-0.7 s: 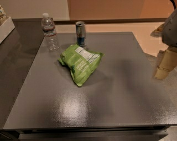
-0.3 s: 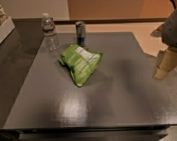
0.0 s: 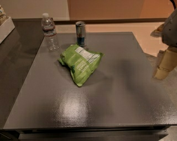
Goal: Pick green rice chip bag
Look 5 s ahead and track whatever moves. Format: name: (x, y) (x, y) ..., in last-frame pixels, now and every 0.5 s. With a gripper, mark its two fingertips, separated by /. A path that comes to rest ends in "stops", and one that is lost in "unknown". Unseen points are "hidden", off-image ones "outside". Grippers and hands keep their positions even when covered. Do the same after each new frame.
green rice chip bag: (80, 64) (80, 64) (80, 64) (80, 64) (80, 64) (80, 64) (80, 64) (79, 62) (77, 61) (76, 60) (77, 59)
robot gripper: (158, 79)/(152, 34) (135, 77)/(136, 34) (118, 75)/(124, 34) (106, 73)/(114, 35) (94, 71)/(104, 35) (89, 69)/(100, 36) (80, 66)/(95, 37) (76, 63)/(95, 38) (72, 61)/(96, 40) (71, 61)/(97, 40) (73, 60)/(93, 44)

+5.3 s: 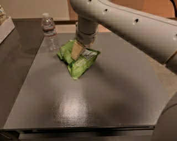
green rice chip bag: (78, 58) (81, 55) (84, 53) (84, 53) (84, 53) (84, 53) (84, 53) (84, 51) (86, 48) (87, 48) (89, 58)
blue and silver can: (81, 34) (88, 33) (96, 33) (97, 34) stops
robot gripper: (74, 59)/(89, 47) (78, 57)/(88, 48) (82, 54)/(87, 49) (82, 54)/(87, 49) (82, 54)/(87, 49) (82, 54)/(87, 49) (82, 54)/(87, 49) (82, 52)/(88, 47) (83, 47)/(89, 42) (83, 43)/(89, 39) (83, 41)/(88, 38)

